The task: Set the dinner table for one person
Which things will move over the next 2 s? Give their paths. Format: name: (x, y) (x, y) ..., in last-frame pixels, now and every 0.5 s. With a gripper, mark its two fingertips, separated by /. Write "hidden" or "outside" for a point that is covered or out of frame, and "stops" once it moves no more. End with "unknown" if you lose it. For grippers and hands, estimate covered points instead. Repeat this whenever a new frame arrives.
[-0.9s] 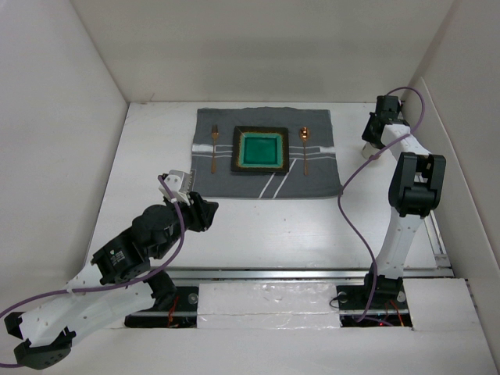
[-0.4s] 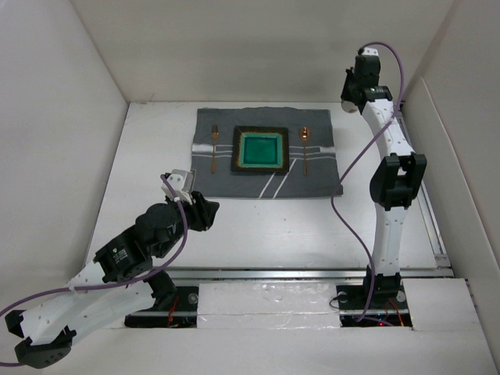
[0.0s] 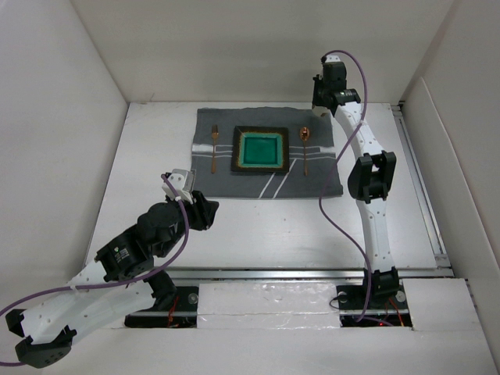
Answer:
white and brown cup: (320, 107) (319, 114) stops
robot's left gripper: (208, 200)/(218, 202) (208, 200)/(218, 202) (208, 200)/(218, 202) (207, 200)/(217, 201) (182, 196)/(201, 197)
robot's right gripper: (318, 98)/(318, 98) (314, 108)/(315, 108) (312, 108)/(316, 108) (308, 109)/(320, 110) (343, 77)/(369, 83)

